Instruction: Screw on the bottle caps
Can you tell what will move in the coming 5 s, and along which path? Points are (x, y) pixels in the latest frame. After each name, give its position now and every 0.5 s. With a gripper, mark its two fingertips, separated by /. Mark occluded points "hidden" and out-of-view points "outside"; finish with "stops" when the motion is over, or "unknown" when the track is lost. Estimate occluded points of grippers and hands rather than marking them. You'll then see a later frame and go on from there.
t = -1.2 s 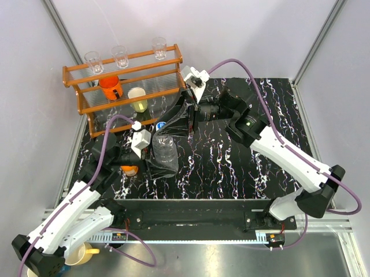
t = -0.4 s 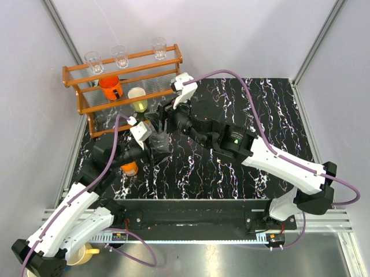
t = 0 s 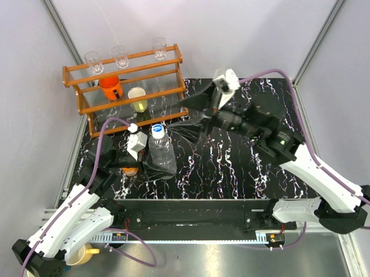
clear plastic bottle with blue-white cap: (162, 154) (164, 165) (164, 165) (164, 164) (160, 151) (156, 138) (157, 148) (159, 158) (160, 163) (161, 160) (161, 155)
robot's left gripper: (176, 159)/(175, 172) (177, 173)/(172, 186) (177, 173)/(172, 186) (177, 172)/(173, 186) (174, 151)/(177, 163) (162, 139)/(170, 149) (169, 147)/(173, 158) (176, 165)/(173, 178) (175, 171)/(171, 185) (176, 166)/(174, 179) (175, 158)/(175, 175)
robot's right gripper: (167, 126)/(177, 103) (160, 156)/(153, 133) (164, 157)/(153, 138) (158, 144)/(156, 139) (154, 128)/(155, 122) (141, 115)/(147, 111) (153, 123)/(172, 107) (174, 148)/(175, 119) (159, 150)/(154, 128) (154, 148)/(150, 134) (152, 137)/(151, 129)

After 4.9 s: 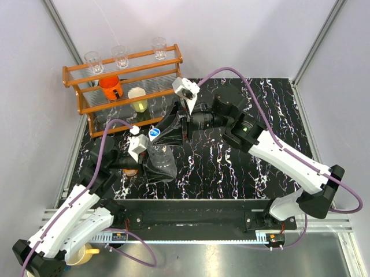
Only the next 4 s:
clear plastic bottle with blue-white cap: (161, 157) (155, 148) (140, 146) (139, 141) (143, 134) (151, 145) (158, 155) stops
robot's left gripper: (176, 162)/(175, 175) (158, 145)/(166, 167) (123, 150)/(142, 163) (123, 149)/(142, 163) (124, 147)/(143, 160) (122, 149)/(141, 162) stops
robot's right gripper: (152, 141)/(151, 133) (154, 131)/(155, 124) (145, 143)/(147, 137) (149, 138)/(153, 133) (151, 130)/(154, 125) (151, 136)/(153, 130) (155, 148)/(157, 141) (152, 151)/(155, 141) (152, 156)/(157, 139)

